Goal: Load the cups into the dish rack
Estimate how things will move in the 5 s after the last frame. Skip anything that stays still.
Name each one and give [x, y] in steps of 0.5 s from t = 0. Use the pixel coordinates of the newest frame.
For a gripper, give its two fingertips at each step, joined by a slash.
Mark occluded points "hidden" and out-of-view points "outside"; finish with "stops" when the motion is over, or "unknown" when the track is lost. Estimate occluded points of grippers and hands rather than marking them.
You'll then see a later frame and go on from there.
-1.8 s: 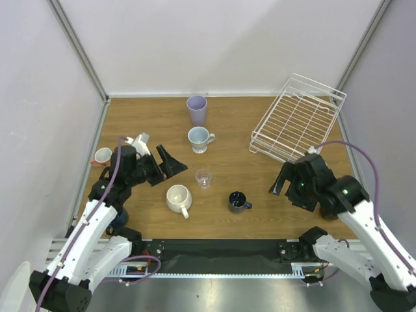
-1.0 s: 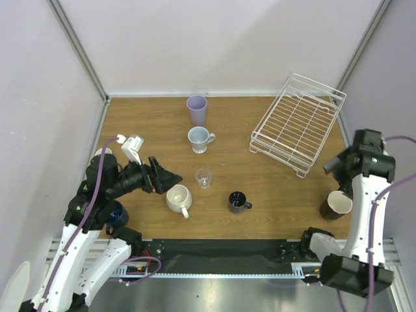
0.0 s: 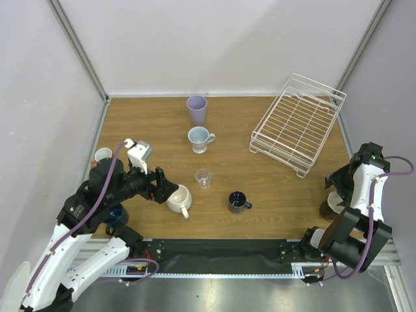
tall black mug with white interior: [335, 205] [335, 206] [333, 206] [316, 201] [289, 194] [277, 193] [277, 193] [277, 193] [277, 193] [276, 192] [274, 187]
robot's left gripper: [161, 176]/[178, 185] [162, 174]/[179, 183] [161, 174]/[179, 183] [163, 173]/[180, 181] [171, 171]/[187, 177] [170, 170]/[186, 174] [186, 169]/[201, 170] [249, 167]/[268, 169] [251, 187]/[271, 189] [257, 194]/[270, 195] [264, 190]/[264, 190]
robot's right gripper: [328, 189]/[339, 204] [326, 189]/[337, 202] [327, 195]/[330, 199] [314, 195]/[316, 196] [276, 194]/[278, 195] [262, 188]/[270, 191] [258, 169]/[279, 177] [310, 147]/[330, 163] [313, 149]/[332, 164] [312, 154]/[332, 168] [307, 155]/[327, 170]

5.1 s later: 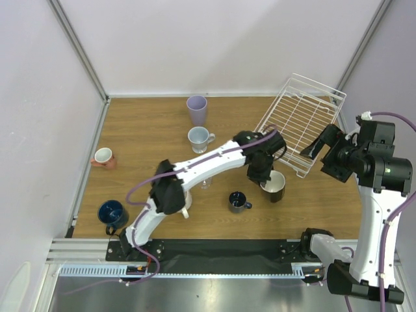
tall black mug with white interior: [273, 185] [254, 136] [255, 122] [255, 123] [253, 126] [250, 130] [251, 130] [281, 116] [314, 97] [316, 111] [316, 120]
robot's left gripper: [263, 185]/[263, 185] [235, 130]/[235, 130] [246, 128]/[246, 128] [246, 130]/[246, 129] [243, 136]/[243, 136] [242, 138]/[242, 138] [218, 144]/[223, 133] [180, 148]/[195, 142] [168, 148]/[187, 144] [162, 146]/[181, 141] [162, 148]/[181, 143]
robot's right gripper: [302, 153]/[322, 168] [285, 120]/[287, 138] [269, 111]/[265, 124] [254, 124]/[249, 130] [252, 126]/[248, 132] [251, 128]/[248, 133] [248, 125]/[249, 133] [280, 106]/[290, 122] [313, 87]/[326, 102] [314, 107]/[327, 119] [313, 113]/[326, 125]

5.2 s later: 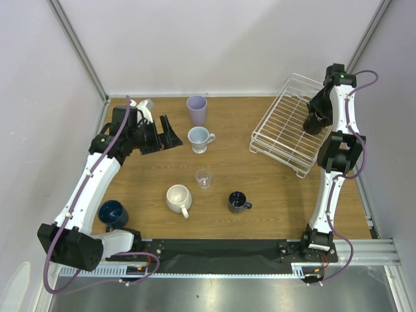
small dark blue mug: [239, 202] [239, 202] [239, 202] [239, 202] [239, 202] [239, 202] [239, 202] [239, 201] [240, 199] [245, 183] [250, 165]
robot's left gripper: [162, 148]/[181, 143] [162, 148]/[181, 142] [162, 148]/[181, 142] [163, 148]/[182, 142] [173, 153]/[192, 151] [202, 171]/[221, 172] [218, 186]/[233, 188] [224, 193]/[237, 195] [231, 196]/[231, 196] [240, 163]/[240, 163] [239, 145]/[239, 145]
robot's right gripper: [313, 114]/[326, 126] [312, 115]/[326, 126] [311, 112]/[327, 126] [314, 106]/[330, 119] [316, 95]/[336, 108] [282, 155]/[300, 165] [282, 171]/[301, 181] [282, 176]/[300, 186] [278, 177]/[295, 188] [274, 153]/[284, 171] [272, 141]/[269, 161]

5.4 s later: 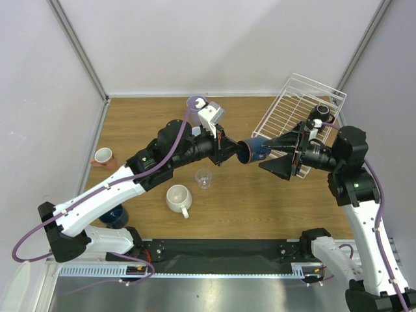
tall black mug with white interior: [318, 119] [318, 119] [318, 119] [318, 119] hidden hidden [319, 118] [321, 114] [322, 112] stops
small dark blue mug: [254, 150] [256, 151] [257, 153] [263, 132] [292, 129] [301, 133] [307, 132] [310, 131] [311, 129] stops
robot's left gripper: [242, 146]/[242, 146] [246, 147]/[246, 147] [245, 147]/[248, 150] [179, 129]/[200, 131] [153, 129]/[178, 135] [153, 132]/[177, 140] [151, 130]/[176, 139] [151, 130]/[176, 140] [151, 130]/[176, 140] [152, 133]/[176, 143] [153, 133]/[177, 143]
robot's right gripper: [262, 144]/[259, 163] [257, 151]/[254, 164] [256, 160]/[255, 163] [258, 134]/[259, 137] [288, 138]/[290, 140] [299, 141]/[301, 142] [307, 139]/[310, 140] [310, 137]/[313, 138] [311, 135]/[313, 136] [311, 134]/[313, 134] [304, 138]/[317, 143]

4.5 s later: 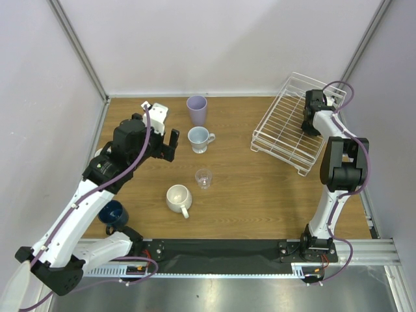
pale blue footed mug: [200, 140] [200, 140] [200, 140] [200, 140] [200, 140] [200, 140] [200, 140] [200, 138] [214, 128] [224, 119] [221, 115]
robot's left gripper: [152, 132]/[176, 142] [153, 133]/[177, 143] [156, 136]/[180, 143] [168, 124]/[192, 121] [178, 137]/[198, 132] [180, 139]/[193, 134] [191, 141]/[193, 140] [191, 141]/[193, 141] [205, 129]/[206, 129] [217, 117]/[218, 117] [215, 110]/[216, 111]
robot's right gripper: [311, 134]/[313, 134] [304, 138]/[317, 143] [302, 124]/[319, 132] [282, 132]/[302, 140] [274, 139]/[294, 145] [286, 139]/[306, 147] [288, 140]/[308, 149] [285, 140]/[304, 148] [265, 124]/[280, 137] [247, 100]/[245, 124] [243, 104]/[238, 128]

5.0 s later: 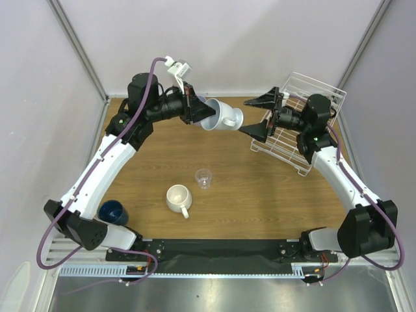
pale blue footed mug: [221, 115] [225, 115] [229, 117] [233, 122] [232, 121] [253, 95] [274, 98] hidden hidden hidden hidden
robot's left gripper: [215, 110]/[216, 111] [216, 108]/[217, 109] [222, 110]/[222, 110] [226, 116]/[227, 117] [222, 113]/[230, 119] [163, 107]/[184, 111] [141, 122]/[167, 128] [134, 131]/[160, 138] [132, 138]/[158, 143] [128, 140]/[154, 143] [128, 140]/[155, 140]
robot's right gripper: [243, 104]/[238, 128] [247, 110]/[243, 136] [242, 111]/[239, 136] [236, 122]/[234, 135] [233, 128]/[233, 132] [245, 100]/[245, 103] [270, 108]/[272, 110] [287, 113]/[290, 113] [291, 111]/[293, 112] [291, 111]/[294, 111] [283, 111]/[299, 116]

